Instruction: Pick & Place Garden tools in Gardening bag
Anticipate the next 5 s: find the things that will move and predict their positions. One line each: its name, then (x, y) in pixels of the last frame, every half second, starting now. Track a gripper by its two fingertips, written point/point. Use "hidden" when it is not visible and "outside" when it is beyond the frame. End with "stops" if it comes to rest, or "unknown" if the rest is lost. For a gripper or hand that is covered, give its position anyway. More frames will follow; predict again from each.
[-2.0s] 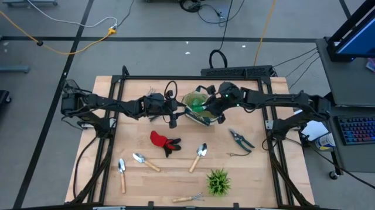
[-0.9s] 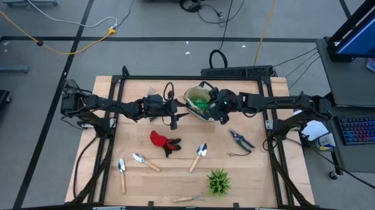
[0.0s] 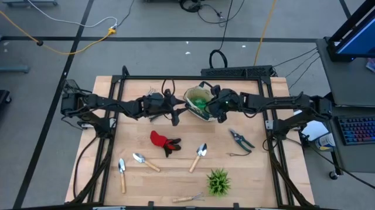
green spray bottle: (201, 105) (201, 105) (201, 105) (202, 106) (202, 107) (203, 107) (200, 106) (195, 104) (192, 102) (194, 104) (195, 104)
robot's left gripper: (186, 103)/(188, 109) (185, 102)/(187, 108) (189, 103)/(190, 106) (192, 105)/(192, 105) (190, 105)/(190, 106) (193, 113)/(193, 113) (193, 116)/(193, 117) (193, 116)/(193, 116) (191, 111)/(191, 111) (191, 112)/(191, 112) (191, 117)/(192, 120)
robot's right gripper: (206, 103)/(206, 103) (206, 103)/(206, 103) (207, 105)/(207, 105) (210, 109)/(210, 109) (211, 107)/(211, 107) (214, 114)/(214, 114) (209, 118)/(209, 118) (205, 114)/(205, 114) (208, 106)/(208, 105) (211, 105)/(211, 101) (213, 108)/(213, 102)

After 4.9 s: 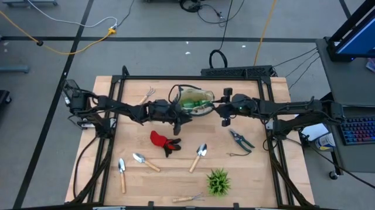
robot's left gripper: (192, 118)/(192, 120) (190, 108)/(191, 111) (193, 94)/(194, 96) (200, 98)/(200, 99) (201, 102)/(201, 102) (200, 106)/(200, 106) (200, 106)/(200, 106) (200, 107)/(200, 108) (200, 102)/(201, 106) (189, 95)/(190, 99) (167, 91)/(168, 95)

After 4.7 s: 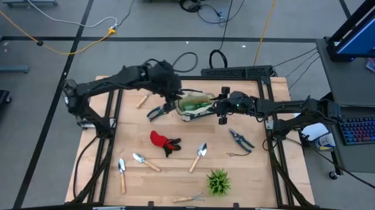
narrow trowel with wooden handle: (122, 176) (122, 176) (122, 176) (122, 176) (122, 176) (122, 176) (122, 176) (122, 176) (122, 176) (126, 172) (130, 169)
robot's left gripper: (180, 93)/(181, 98) (163, 94)/(164, 99) (152, 100)/(154, 104) (152, 114)/(153, 118) (153, 129)/(153, 133) (148, 144)/(149, 147) (139, 160)/(141, 162) (125, 174)/(129, 175) (120, 181)/(124, 181) (121, 180)/(125, 181) (124, 179)/(126, 180)
robot's right gripper: (209, 107)/(210, 100) (208, 109)/(209, 102) (207, 113)/(208, 105) (207, 117)/(208, 110) stops

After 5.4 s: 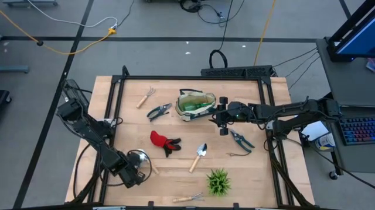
narrow trowel with wooden handle: (133, 166) (141, 161) (149, 154) (158, 147) (166, 140) (174, 131) (182, 120) (189, 112) (192, 105) (195, 101) (195, 102)
robot's left gripper: (130, 174)/(132, 175) (138, 167)/(139, 168) (148, 157)/(149, 159) (154, 147)/(155, 149) (156, 140)/(157, 142) (166, 133)/(166, 136) (173, 120)/(173, 123) (184, 110)/(185, 113) (190, 101)/(191, 104) (193, 99)/(193, 101) (189, 101)/(189, 104)
robot's right gripper: (209, 119)/(209, 112) (209, 119)/(209, 112) (209, 119)/(209, 112) (209, 119)/(209, 112) (209, 119)/(209, 112) (209, 119)/(209, 112) (209, 119)/(209, 112) (211, 114)/(213, 107) (214, 112)/(215, 106) stops

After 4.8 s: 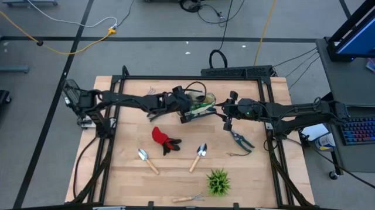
robot's left gripper: (192, 101)/(192, 104) (185, 105)/(186, 108) (189, 105)/(189, 107) (188, 102)/(188, 105) (193, 100)/(192, 103) (193, 101)/(192, 103) (192, 99)/(192, 101) (192, 102)/(192, 104) (195, 98)/(193, 103) (195, 100)/(194, 104) (191, 96)/(190, 100)
robot's right gripper: (214, 112)/(216, 106) (214, 112)/(216, 106) (214, 113)/(215, 106) (214, 113)/(215, 106) (210, 111)/(212, 105) (210, 109)/(211, 103) (212, 107)/(215, 101) (211, 104)/(213, 100) stops

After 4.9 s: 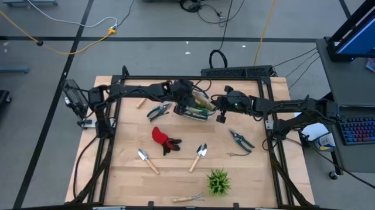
robot's left gripper: (193, 96)/(191, 101) (192, 99)/(191, 100) (192, 101)/(191, 103) (193, 96)/(191, 101) (181, 88)/(182, 94) (174, 101)/(174, 107) (171, 122)/(170, 129) (163, 145)/(161, 152) (154, 160)/(152, 166) (156, 163)/(154, 169) (154, 164)/(152, 170)
robot's right gripper: (211, 102)/(211, 102) (207, 104)/(207, 104) (207, 105)/(207, 105) (208, 105)/(208, 105) (208, 105)/(208, 105) (207, 107)/(207, 106) (206, 114)/(206, 110) stops

